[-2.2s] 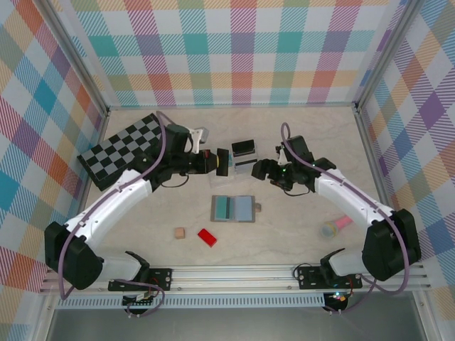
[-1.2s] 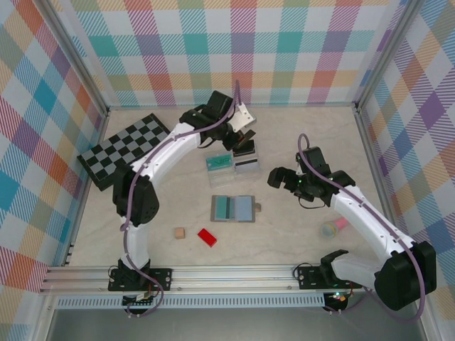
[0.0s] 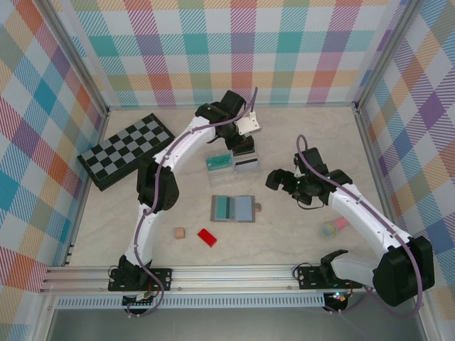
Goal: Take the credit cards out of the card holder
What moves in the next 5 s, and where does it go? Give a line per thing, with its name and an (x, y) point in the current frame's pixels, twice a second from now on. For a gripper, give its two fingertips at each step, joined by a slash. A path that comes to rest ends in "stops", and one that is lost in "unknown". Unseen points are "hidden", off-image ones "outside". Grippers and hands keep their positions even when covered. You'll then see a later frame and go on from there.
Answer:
robot's left gripper: (241, 141)/(241, 141) (239, 136)/(243, 142) (226, 133)/(238, 141) (197, 178)/(211, 178) (206, 200)/(214, 197) (212, 206)/(215, 205) (214, 205)/(216, 205) (212, 204)/(216, 203) (212, 205)/(214, 205) stops
robot's right gripper: (270, 184)/(292, 194) (270, 184)/(292, 194) (261, 191)/(277, 197) (239, 202)/(250, 204) (242, 203)/(253, 204) (244, 204)/(249, 205) (239, 203)/(242, 203) (239, 196)/(247, 197) (225, 201)/(230, 202) (227, 204)/(231, 205) (227, 206)/(230, 206)

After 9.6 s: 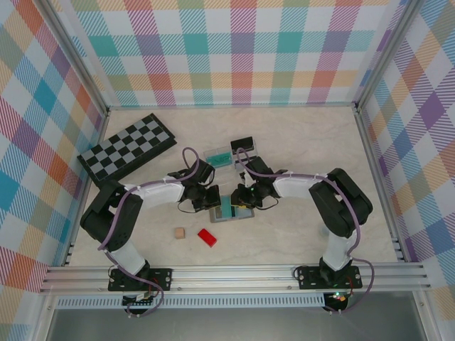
teal credit card: (227, 206) (232, 199) (236, 192) (234, 177) (231, 167) (224, 163) (218, 156) (223, 150) (225, 152) (222, 153) (221, 155)
robot's left gripper: (218, 205)/(218, 205) (218, 205)/(218, 205) (213, 201)/(220, 198) (216, 179)/(227, 170) (228, 171)/(231, 166) (226, 169)/(226, 169) (214, 159)/(214, 159) (222, 157)/(222, 157) (223, 156)/(223, 156) (219, 155)/(219, 155) (216, 156)/(216, 156)
robot's right gripper: (232, 204)/(236, 205) (233, 204)/(234, 204) (243, 193)/(243, 193) (240, 173)/(240, 173) (237, 164)/(237, 164) (240, 164)/(246, 171) (259, 166)/(275, 174) (263, 169)/(281, 177) (263, 171)/(282, 179) stops

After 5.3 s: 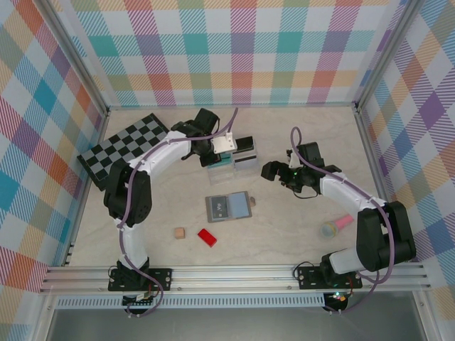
robot's left gripper: (216, 157)/(216, 157) (215, 154)/(217, 159) (213, 136)/(220, 146) (180, 158)/(202, 163) (166, 191)/(189, 183) (171, 201)/(189, 191) (196, 204)/(203, 199) (208, 207)/(213, 203) (211, 209)/(216, 206) stops
robot's right gripper: (263, 174)/(281, 182) (263, 174)/(281, 183) (262, 174)/(280, 183) (238, 183)/(257, 185) (220, 207)/(237, 203) (225, 211)/(243, 206) stops

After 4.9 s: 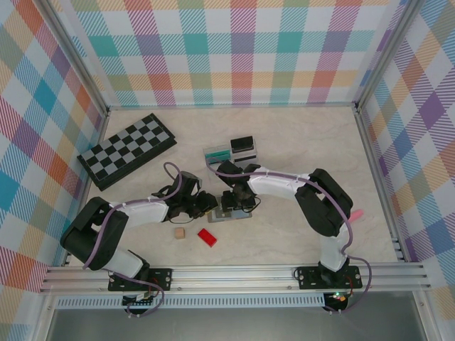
grey card holder: (229, 207) (226, 206) (223, 207) (219, 209) stops
robot's left gripper: (214, 208)/(217, 205) (217, 205)/(218, 204) (208, 201)/(208, 201) (213, 207)/(220, 205) (224, 202)/(233, 197) (208, 201)/(214, 197) (211, 205)/(213, 204) (212, 207)/(214, 205) stops
robot's right gripper: (228, 210)/(240, 208) (228, 209)/(240, 208) (232, 190)/(253, 191) (240, 191)/(263, 192) (242, 197)/(265, 199) (227, 199)/(236, 200) (225, 201)/(230, 202) stops

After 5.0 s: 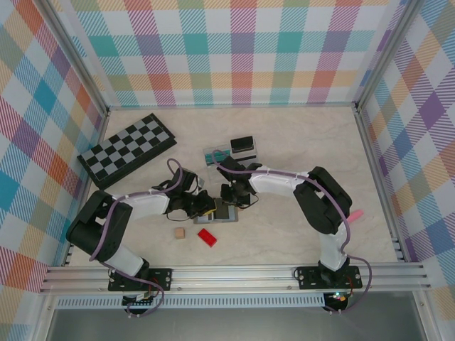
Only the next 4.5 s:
black VIP credit card: (221, 209) (220, 207) (212, 206) (205, 192) (211, 173) (235, 145) (242, 139) (242, 141) stops
robot's left gripper: (214, 209)/(215, 208) (214, 205)/(214, 205) (207, 205)/(207, 205) (198, 190)/(198, 190) (204, 176)/(204, 176) (232, 144)/(232, 144) (242, 134)/(242, 134) (241, 138)/(241, 138) (240, 141)/(240, 141) (241, 135)/(242, 139)
robot's right gripper: (226, 204)/(229, 204) (226, 204)/(230, 204) (227, 203)/(230, 204) (220, 178)/(234, 179) (238, 173)/(259, 178) (262, 174)/(284, 180) (265, 178)/(286, 184) (264, 179)/(285, 185) stops

